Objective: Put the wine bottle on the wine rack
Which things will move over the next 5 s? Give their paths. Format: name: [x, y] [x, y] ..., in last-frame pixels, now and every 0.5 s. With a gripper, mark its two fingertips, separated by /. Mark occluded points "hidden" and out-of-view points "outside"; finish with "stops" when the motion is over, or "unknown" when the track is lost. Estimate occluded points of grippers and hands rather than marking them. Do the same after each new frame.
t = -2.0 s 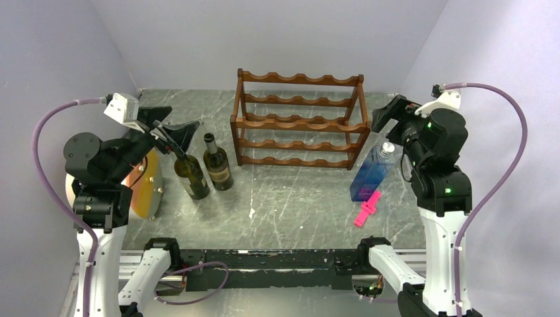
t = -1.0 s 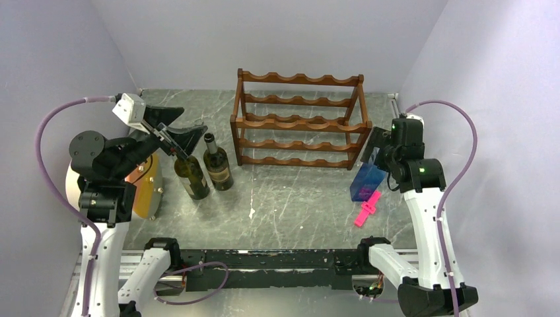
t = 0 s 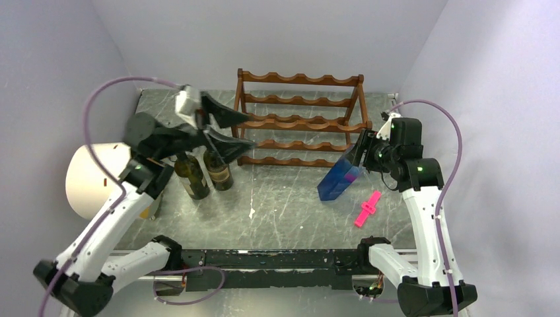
blue square glass bottle: [342, 173] [329, 170] [317, 165] [315, 164] [319, 161] [313, 150] [310, 146] [308, 143] [307, 140] stops
robot's left gripper: [250, 117]/[257, 143] [303, 148]/[312, 174] [309, 156]/[317, 182] [311, 160]/[315, 179] [311, 144]/[311, 164] [314, 138]/[308, 154] [314, 136]/[307, 150] [313, 129]/[306, 144] [313, 128]/[305, 143] [313, 127]/[305, 143] [310, 115]/[305, 141]
robot's right gripper: [349, 156]/[365, 160] [339, 155]/[354, 160] [332, 150]/[344, 155] [328, 151]/[343, 155] [342, 134]/[363, 137] [329, 147]/[351, 144] [318, 159]/[338, 156] [310, 162]/[328, 158] [309, 164]/[327, 160] [311, 163]/[326, 159] [315, 161]/[330, 159]

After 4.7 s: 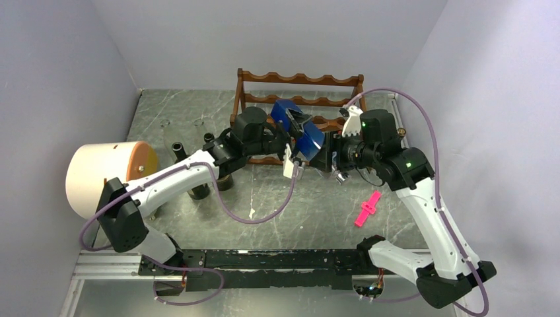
blue square glass bottle: [307, 139] [309, 140] [307, 145] [302, 151] [298, 159] [296, 169] [292, 168] [290, 166] [288, 164] [294, 168] [296, 167]
robot's left gripper: [313, 118]/[305, 143] [305, 112]/[302, 141] [236, 71]/[266, 105] [238, 88]/[266, 109] [235, 87]/[265, 102] [233, 88]/[260, 96] [231, 100]/[249, 100] [237, 109]/[246, 108] [236, 109]/[244, 108] stops
robot's right gripper: [313, 162]/[328, 159] [316, 161]/[331, 158] [311, 175]/[325, 170] [310, 168]/[323, 163] [308, 184]/[320, 179] [306, 192]/[318, 186] [301, 189]/[315, 184] [291, 185]/[305, 180] [293, 186]/[308, 181] [302, 192]/[318, 188] [300, 186]/[316, 182]

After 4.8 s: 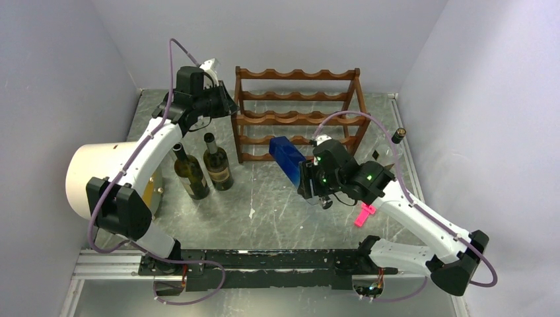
blue square glass bottle: [297, 169] [292, 163] [278, 156] [268, 140] [261, 126] [258, 121] [257, 118] [256, 117] [255, 116] [255, 122] [254, 124]
robot's left gripper: [237, 110]/[240, 109] [234, 110]/[242, 109] [221, 104]/[238, 102] [208, 102]/[227, 101] [202, 109]/[221, 111] [201, 111]/[221, 114] [202, 112]/[222, 115] [202, 113]/[222, 117] [202, 115]/[222, 118] stops
robot's right gripper: [301, 189]/[317, 185] [295, 185]/[311, 180] [282, 177]/[297, 174] [270, 164]/[285, 162] [258, 149]/[272, 150] [252, 140]/[267, 143] [249, 136]/[264, 139] [248, 134]/[263, 138] [245, 125]/[266, 130] [253, 121]/[276, 126] [251, 139]/[274, 141]

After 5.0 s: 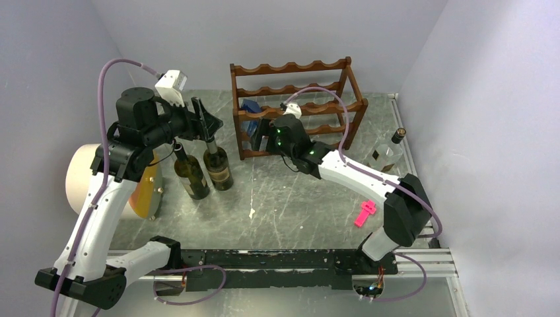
blue square glass bottle: [254, 124] [252, 124] [252, 124] [255, 127] [262, 132] [265, 135] [267, 138] [266, 139] [262, 133] [259, 128] [257, 124]
robot's left gripper: [202, 119]/[222, 122] [203, 119]/[222, 122] [206, 121]/[225, 124] [215, 114]/[232, 113] [232, 116]/[244, 113] [243, 114]/[246, 113] [242, 112]/[246, 109] stops
robot's right gripper: [251, 139]/[274, 142] [247, 129]/[266, 131] [253, 130]/[265, 131] [258, 133]/[267, 134] [266, 140]/[275, 140] [267, 142]/[275, 142] [275, 147]/[284, 146] [276, 166]/[284, 164] [270, 177]/[277, 175] [265, 163]/[273, 163] [261, 162]/[268, 162]

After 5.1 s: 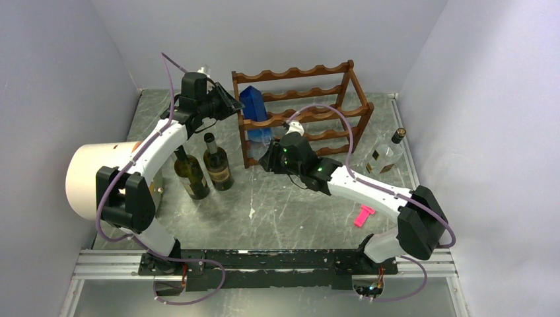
blue square glass bottle: [257, 123] [255, 120] [257, 118] [258, 118] [259, 118] [259, 118] [256, 114] stops
robot's left gripper: [240, 110]/[243, 107] [240, 110]/[244, 107] [234, 110]/[244, 104] [222, 96]/[239, 91] [204, 96]/[223, 95] [211, 116]/[227, 120] stops
robot's right gripper: [261, 162]/[268, 162] [256, 153]/[263, 154] [254, 148]/[262, 150] [251, 144]/[272, 148] [269, 136]/[288, 139] [257, 132]/[268, 131] [241, 129]/[250, 128] [256, 134]/[271, 133] [256, 144]/[271, 144] [252, 145]/[260, 146] [246, 141]/[264, 143]

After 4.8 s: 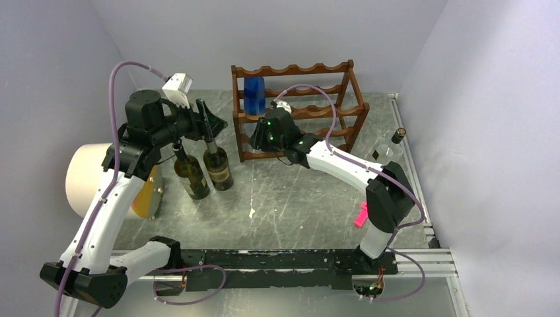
dark wine bottle with tan label: [217, 164] [217, 164] [217, 164] [217, 164] [224, 168] [239, 172] [248, 165] [250, 161] [243, 162] [240, 144] [244, 123]
robot's left gripper: [209, 120]/[226, 123] [200, 116]/[219, 119] [162, 106]/[186, 107] [150, 108]/[175, 109] [160, 110]/[186, 115] [205, 134]/[222, 151] [235, 155]/[241, 173] [246, 156]/[249, 177] [251, 161]/[249, 187] [246, 150]/[248, 175] [242, 108]/[247, 134]
robot's right gripper: [249, 142]/[259, 143] [250, 137]/[269, 138] [214, 150]/[232, 140] [201, 148]/[215, 138] [207, 144]/[214, 140] [239, 154]/[246, 149] [254, 140]/[262, 137] [251, 129]/[259, 125] [245, 131]/[252, 126] [249, 138]/[266, 127] [264, 156]/[282, 143]

